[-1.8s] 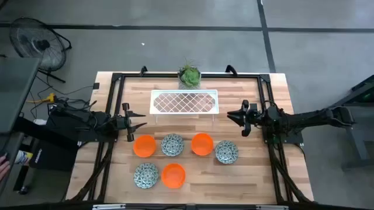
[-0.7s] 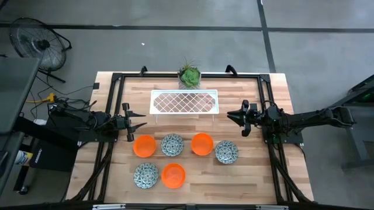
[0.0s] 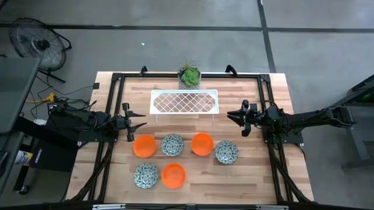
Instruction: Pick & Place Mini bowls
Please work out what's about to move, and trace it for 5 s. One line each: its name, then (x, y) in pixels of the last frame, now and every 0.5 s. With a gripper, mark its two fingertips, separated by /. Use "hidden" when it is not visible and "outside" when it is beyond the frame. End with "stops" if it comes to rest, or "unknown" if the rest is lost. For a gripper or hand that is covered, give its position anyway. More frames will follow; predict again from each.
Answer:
orange mini bowl: (144, 146) (144, 146) (144, 146) (144, 146) (144, 146) (144, 146) (144, 146) (144, 146) (142, 146) (140, 145) (145, 133)
robot's left gripper: (147, 117)/(147, 124) (146, 117)/(147, 124) (146, 118)/(147, 124) (140, 108)/(142, 115) (143, 120)/(143, 127) (141, 134)/(141, 140) (139, 134)/(139, 140) (139, 135)/(140, 140) (140, 138)/(140, 138) (139, 135)/(139, 135) (139, 125)/(139, 125)

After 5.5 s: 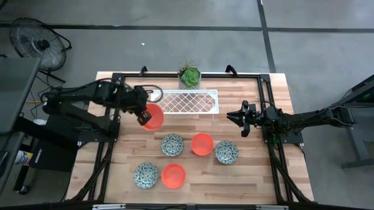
orange mini bowl: (151, 117) (158, 114) (161, 99) (160, 96) (159, 97) (161, 99) (163, 99) stops
robot's left gripper: (147, 108)/(147, 108) (156, 106)/(156, 106) (159, 91)/(159, 91) (160, 90)/(160, 90) (157, 90)/(157, 90) (161, 91)/(161, 91) (162, 91)/(162, 91) (162, 90)/(163, 92) (161, 77)/(161, 81) (169, 94)/(168, 98) (170, 123)/(168, 127)

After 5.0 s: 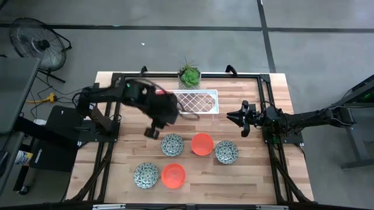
robot's left gripper: (170, 123)/(168, 127) (165, 145)/(163, 149) (151, 153)/(150, 157) (142, 148)/(143, 157) (136, 151)/(138, 159) (134, 158)/(135, 166) (136, 162)/(137, 170) (137, 162)/(140, 170) (138, 164)/(142, 171) (142, 165)/(143, 168) (145, 164)/(145, 164)
robot's right gripper: (226, 116)/(226, 114) (226, 116)/(226, 114) (226, 116)/(226, 114) (227, 111)/(227, 109) (227, 110)/(227, 109) (231, 125)/(229, 123) (229, 123)/(228, 120) (218, 140)/(217, 136) (215, 146)/(214, 143) (215, 146)/(215, 143) (218, 152)/(217, 149)

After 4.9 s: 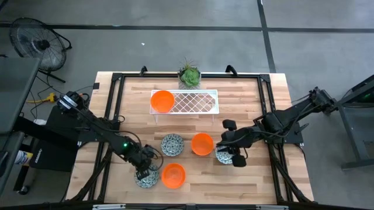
blue patterned mini bowl: (147, 175) (150, 167) (155, 157) (160, 150) (160, 150) (159, 151) (157, 153) (161, 145) (165, 145) (171, 139) (175, 134)
robot's left gripper: (145, 165)/(145, 165) (146, 158)/(147, 158) (154, 148)/(154, 149) (162, 139)/(162, 139) (162, 140)/(162, 140) (160, 143)/(160, 143) (160, 143)/(160, 143) (162, 135)/(162, 136) (166, 135)/(166, 135) (170, 132)/(170, 132) (172, 124)/(172, 125)
robot's right gripper: (217, 151)/(217, 148) (208, 160)/(206, 157) (195, 166)/(190, 157) (183, 162)/(177, 156) (179, 155)/(172, 149) (177, 155)/(171, 152) (178, 153)/(172, 151) (179, 148)/(174, 145) (183, 149)/(178, 146) (182, 145)/(178, 141) (193, 133)/(197, 127)

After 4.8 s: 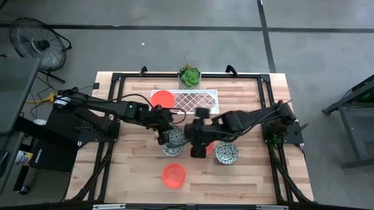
blue patterned mini bowl: (174, 136) (176, 130) (176, 130) (176, 130) (176, 133) (176, 134) (175, 137) (172, 138) (173, 137) (179, 135) (189, 125)
robot's left gripper: (172, 127)/(172, 128) (175, 119)/(175, 119) (175, 121)/(175, 122) (176, 123)/(176, 124) (176, 126)/(177, 127) (176, 128)/(176, 128) (178, 131)/(178, 131) (177, 129)/(176, 129) (175, 126)/(175, 126) (177, 126)/(177, 126) (192, 113)/(192, 114)
robot's right gripper: (188, 136)/(189, 129) (184, 133)/(189, 129) (182, 132)/(187, 129) (186, 133)/(187, 132) (187, 136)/(187, 136) (186, 137)/(186, 137) (183, 139)/(185, 136) (178, 142)/(181, 138) (178, 141)/(179, 140) (182, 138)/(182, 138) (213, 121)/(213, 121)

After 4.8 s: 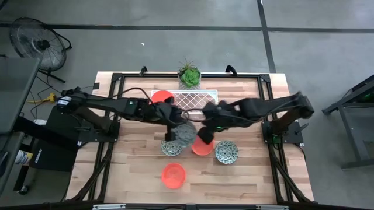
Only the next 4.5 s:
blue patterned mini bowl: (183, 134) (198, 113) (206, 104) (202, 96) (200, 97) (198, 97) (199, 98) (200, 99) stops
robot's left gripper: (187, 120)/(187, 120) (199, 101)/(199, 101) (203, 94)/(203, 95) (198, 88)/(198, 88) (195, 87)/(195, 88) (193, 89)/(194, 89) (194, 89)/(194, 89) (194, 89)/(195, 89) (198, 92)/(198, 92) (199, 91)/(200, 92)
robot's right gripper: (202, 123)/(202, 123) (222, 126)/(222, 126) (231, 131)/(231, 130) (232, 134)/(232, 134) (232, 134)/(232, 133) (233, 135)/(233, 135) (242, 135)/(242, 134) (239, 137)/(239, 137) stops

